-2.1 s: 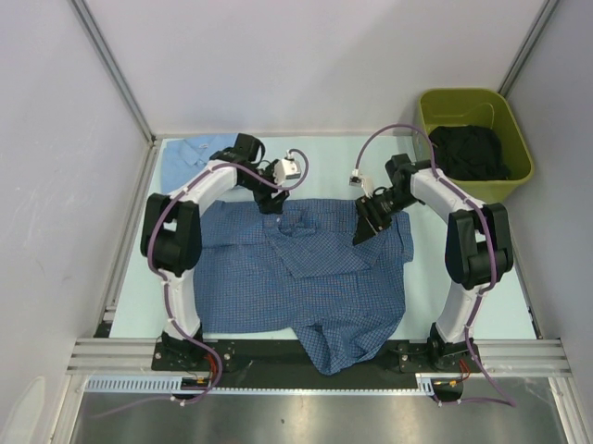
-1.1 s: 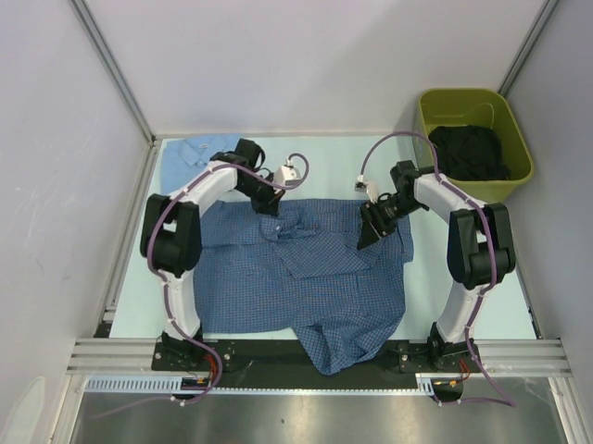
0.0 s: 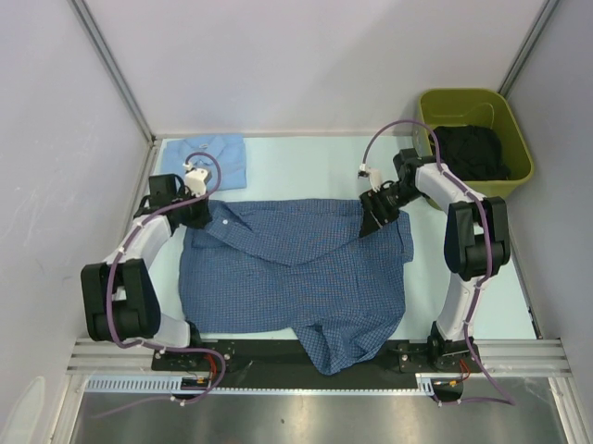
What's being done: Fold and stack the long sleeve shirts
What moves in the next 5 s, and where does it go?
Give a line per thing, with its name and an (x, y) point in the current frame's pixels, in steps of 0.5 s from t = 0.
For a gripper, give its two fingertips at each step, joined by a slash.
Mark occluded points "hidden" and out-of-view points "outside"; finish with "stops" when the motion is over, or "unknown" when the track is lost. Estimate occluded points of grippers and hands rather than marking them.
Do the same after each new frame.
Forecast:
dark blue checked shirt: (300, 272) (300, 272) (300, 272) (301, 270) (308, 260) stops
robot's left gripper: (211, 218)/(211, 218) (193, 217)/(210, 222) (190, 202)/(205, 210) (190, 203)/(204, 210) (197, 191)/(209, 196) (212, 187)/(218, 190) (209, 192)/(216, 195) (214, 196)/(214, 196) (196, 204)/(205, 207) (185, 176)/(209, 187) (202, 193)/(224, 207)
robot's right gripper: (360, 236)/(370, 230) (378, 220)/(389, 213) (374, 207)/(384, 198) (380, 201)/(380, 201) (387, 187)/(387, 187) (387, 187)/(387, 187) (387, 187)/(387, 187) (387, 187)/(387, 187) (387, 188)/(387, 187) (376, 189)/(384, 181) (372, 205)/(375, 204)

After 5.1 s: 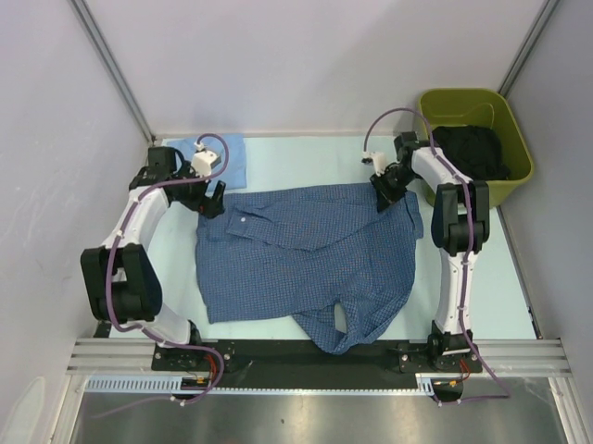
robot's left gripper: (202, 196)/(224, 210) (204, 226)/(224, 241) (214, 273)/(222, 299) (220, 295)/(216, 323) (221, 305)/(217, 319) (216, 310)/(216, 310) (208, 303)/(208, 303) (212, 298)/(212, 298) (212, 295)/(212, 303) (216, 298)/(214, 313) (219, 305)/(211, 324)
robot's right gripper: (379, 211)/(380, 211) (384, 220)/(392, 215) (406, 269)/(411, 252) (407, 311)/(403, 287) (401, 305)/(398, 293) (406, 299)/(406, 299) (417, 289)/(417, 289) (412, 296)/(410, 282) (400, 326)/(396, 319) (395, 316)/(395, 316) (397, 314)/(397, 314)

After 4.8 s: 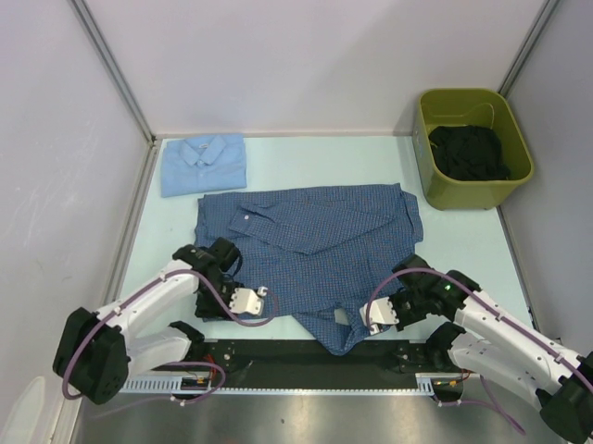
dark blue checked shirt: (308, 258) (308, 258) (308, 258) (308, 258) (311, 254) (310, 254) (309, 253) (310, 247) (311, 236) (311, 231) (311, 228)
robot's left gripper: (216, 305)/(212, 319) (227, 306)/(221, 320) (227, 309)/(223, 323) (221, 309)/(221, 309) (215, 286)/(215, 286) (217, 290)/(217, 290) (216, 293)/(216, 293) (212, 281)/(212, 281) (216, 235)/(216, 235) (218, 214)/(218, 214) (219, 214)/(219, 214)
robot's right gripper: (396, 314)/(396, 314) (398, 312)/(398, 312) (400, 309)/(400, 309) (403, 304)/(403, 304) (409, 283)/(409, 282) (400, 326)/(395, 313) (397, 325)/(396, 323) (398, 284)/(398, 284) (392, 227)/(392, 227) (383, 195)/(383, 195) (379, 188)/(379, 188)

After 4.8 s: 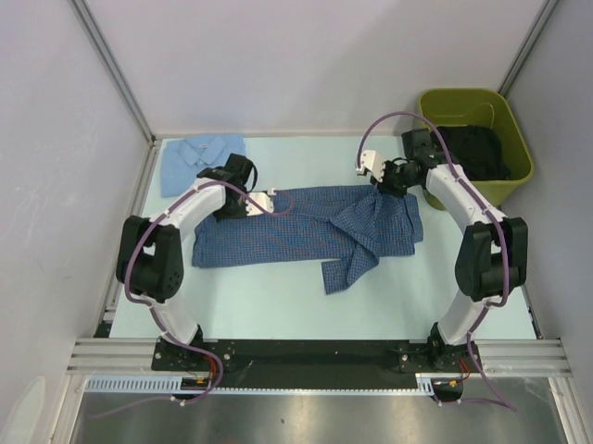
robot's left gripper: (219, 215)/(219, 215) (220, 213)/(220, 213) (219, 215)/(219, 215) (217, 213)/(219, 221) (193, 226)/(213, 244) (192, 258)/(205, 261) (201, 263)/(201, 263) (200, 263)/(200, 263) (194, 261)/(194, 261) (185, 252)/(201, 258) (209, 219)/(226, 239)
robot's right gripper: (381, 191)/(381, 191) (378, 189)/(378, 189) (373, 194)/(373, 194) (368, 194)/(372, 183) (401, 218)/(411, 207) (403, 244)/(411, 239) (406, 245)/(406, 245) (405, 247)/(409, 245) (414, 248)/(414, 248) (412, 252)/(422, 248) (380, 264)/(389, 257)

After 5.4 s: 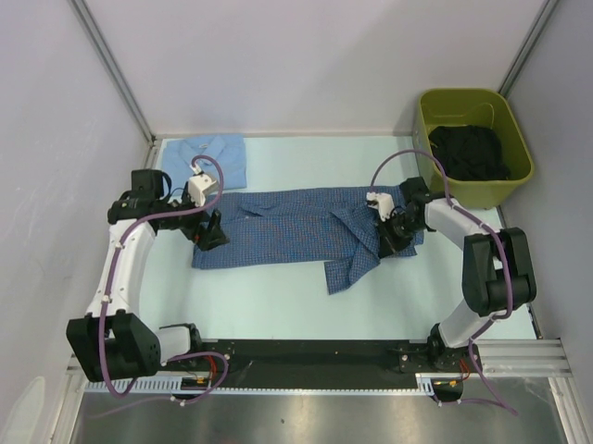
robot's left gripper: (212, 220)/(229, 239) (215, 221)/(231, 240) (217, 221)/(234, 240) (219, 221)/(235, 239) (220, 222)/(237, 239) (219, 224)/(236, 241) (218, 222)/(236, 238) (238, 219)/(253, 242) (237, 214)/(253, 238) (231, 214)/(249, 237) (229, 217)/(248, 237)
robot's right gripper: (379, 256)/(379, 256) (373, 260)/(385, 251) (358, 232)/(358, 232) (371, 263)/(385, 251) (365, 268)/(378, 261) (371, 260)/(371, 260) (331, 240)/(342, 227) (369, 267)/(384, 260) (373, 254)/(373, 254) (356, 251)/(373, 239) (372, 258)/(378, 254)

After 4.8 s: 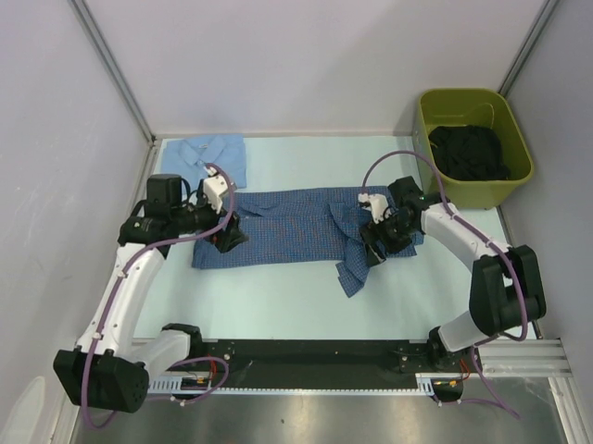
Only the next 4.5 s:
robot's left gripper: (228, 214)/(247, 236) (231, 220)/(250, 239) (232, 221)/(250, 240) (231, 221)/(250, 238) (226, 223)/(244, 235) (227, 223)/(244, 236) (224, 221)/(243, 235) (239, 219)/(261, 235) (266, 230)/(287, 247) (277, 236)/(283, 239)
robot's right gripper: (368, 265)/(385, 254) (372, 252)/(376, 250) (371, 252)/(371, 252) (314, 237)/(321, 229) (346, 258)/(356, 250) (342, 275)/(353, 268) (334, 267)/(334, 267) (289, 227)/(289, 227) (282, 230)/(282, 230) (285, 225)/(285, 225)

